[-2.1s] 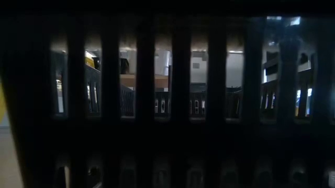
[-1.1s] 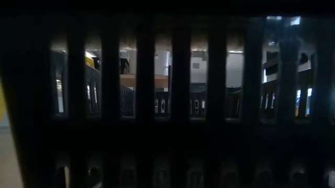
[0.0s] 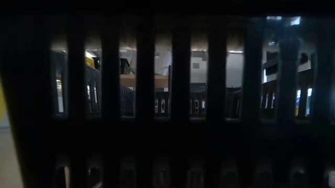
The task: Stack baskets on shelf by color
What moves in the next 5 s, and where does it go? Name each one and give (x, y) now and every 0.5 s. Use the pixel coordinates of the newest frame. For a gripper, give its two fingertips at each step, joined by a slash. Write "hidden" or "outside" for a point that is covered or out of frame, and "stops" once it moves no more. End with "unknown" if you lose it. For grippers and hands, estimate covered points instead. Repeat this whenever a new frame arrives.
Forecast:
white plastic bin: (151, 54) (150, 54) (149, 55) (148, 55) (148, 55) (149, 55) (149, 55) (149, 55) (145, 55) (142, 55) (142, 55)
yellow slotted basket: (78, 65) (78, 65) (78, 65) (78, 65) (78, 65) (78, 65) (77, 65) (77, 65) (74, 65) stops

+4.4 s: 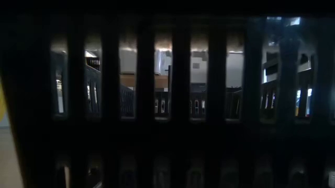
black slotted basket: (178, 104) (178, 104) (178, 104) (178, 104) (178, 104) (178, 104) (178, 104) (178, 104) (178, 104) (169, 100) (147, 90)
right gripper: outside outside outside outside outside outside outside outside outside (200, 81)/(224, 70) (199, 82)/(215, 76)

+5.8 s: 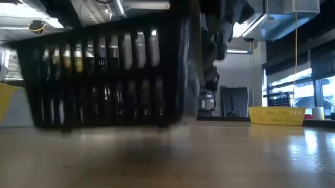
black slotted basket: (111, 73) (124, 22) hidden hidden (134, 9) (134, 10) (133, 11) (131, 11) (131, 13) (125, 16) (112, 24)
left gripper: (77, 30)/(82, 29) (83, 29)/(87, 28) (91, 28)/(94, 27) outside outside outside outside (108, 5)/(115, 1) (117, 14)/(121, 11) (113, 15)/(116, 14) (100, 24)/(103, 23)
right gripper: (197, 84)/(202, 85) (182, 41)/(186, 41) outside outside outside outside outside outside outside outside outside

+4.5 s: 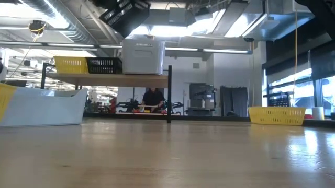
black slotted basket: (125, 16) (112, 24) (104, 35) (103, 45) (105, 53) (105, 56) (104, 53) (104, 53) (105, 55) stops
left gripper: (113, 15)/(116, 14) (100, 24)/(103, 23) (92, 35)/(94, 34) (92, 45)/(94, 44) (95, 53)/(98, 53) (98, 60)/(100, 59) (99, 55)/(102, 54) (97, 51)/(100, 50) (96, 53)/(99, 52) stops

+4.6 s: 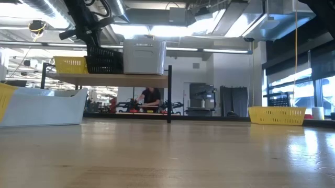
left gripper: (96, 54)/(99, 54) (95, 54)/(99, 54) (95, 51)/(100, 50) (96, 48)/(101, 46) (92, 36)/(96, 34) (89, 31)/(94, 28) (87, 29)/(91, 27) (86, 28)/(89, 25) (86, 27)/(90, 24) (88, 26)/(91, 24) (89, 25)/(93, 23)
right gripper: outside outside outside outside outside outside outside (246, 61)/(251, 62) (247, 73)/(252, 75) (248, 89)/(254, 90) (250, 104)/(256, 105)

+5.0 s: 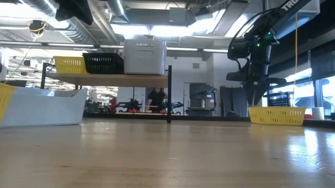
yellow slotted basket: (277, 116) (254, 105) (231, 93) (205, 85) (175, 92) (163, 110) (161, 113) stops
left gripper: (89, 25)/(93, 23) (89, 25)/(93, 23) (89, 25)/(93, 23) (89, 25)/(93, 23) (89, 25)/(93, 23) (89, 25)/(93, 23) (89, 26)/(93, 24) (96, 25)/(100, 22) (109, 27)/(114, 26) (123, 47)/(130, 48) (126, 78)/(134, 79)
right gripper: (250, 104)/(256, 105) (239, 95)/(244, 96) (228, 86)/(231, 87) (213, 82)/(216, 83) (193, 96)/(196, 98) (185, 104)/(189, 106) (175, 70)/(186, 88) (178, 46)/(187, 50) outside outside outside

